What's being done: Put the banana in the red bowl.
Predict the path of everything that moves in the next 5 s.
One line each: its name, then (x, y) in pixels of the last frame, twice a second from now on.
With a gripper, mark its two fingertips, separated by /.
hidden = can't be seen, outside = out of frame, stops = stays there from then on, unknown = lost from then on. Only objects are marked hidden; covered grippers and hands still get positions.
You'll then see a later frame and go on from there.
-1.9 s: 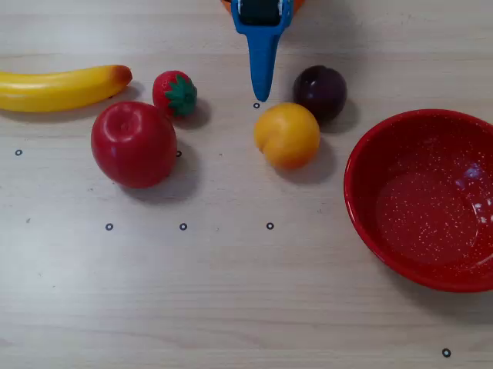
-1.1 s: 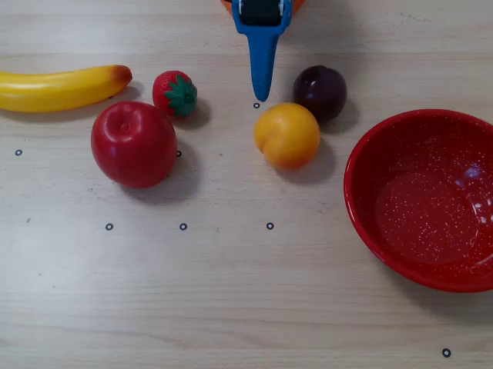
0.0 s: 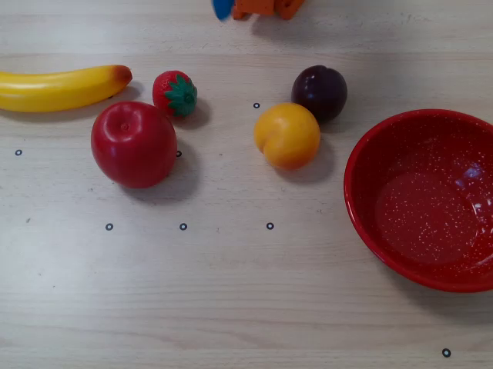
blue robot gripper: (222, 19)/(223, 15) outside (28, 16)/(36, 11) (24, 41)/(37, 19) (18, 70)/(38, 31) (10, 82)/(39, 41) (2, 94)/(40, 51) (1, 111)/(45, 60) (2, 130)/(52, 68) (16, 132)/(52, 68) (28, 128)/(52, 68)

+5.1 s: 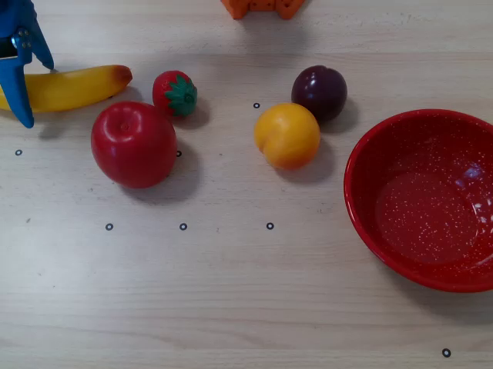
yellow banana: (40, 91) (41, 75) (43, 68) (24, 51) (81, 52) (269, 57) (415, 68) (429, 113) (443, 157) (454, 193) (454, 193)
blue robot gripper: (30, 127)/(52, 68) (42, 106)/(51, 65) (45, 99)/(56, 59) (14, 87)/(30, 41) (82, 94)/(90, 39) (302, 98)/(278, 42) (450, 93)/(403, 45) (423, 98)/(390, 64) (395, 104)/(378, 84) (359, 107)/(355, 98) (288, 97)/(287, 91)

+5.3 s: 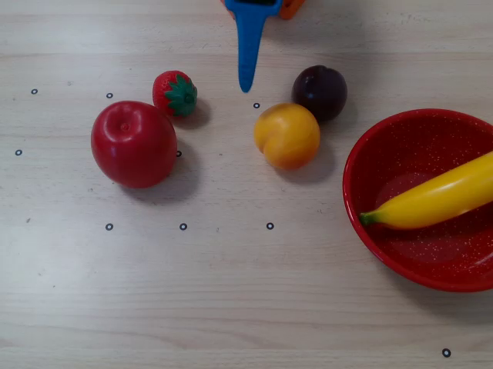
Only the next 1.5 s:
blue robot gripper: (246, 91)/(246, 86) (253, 95)/(253, 89) (260, 98)/(260, 92) (266, 101)/(266, 94)

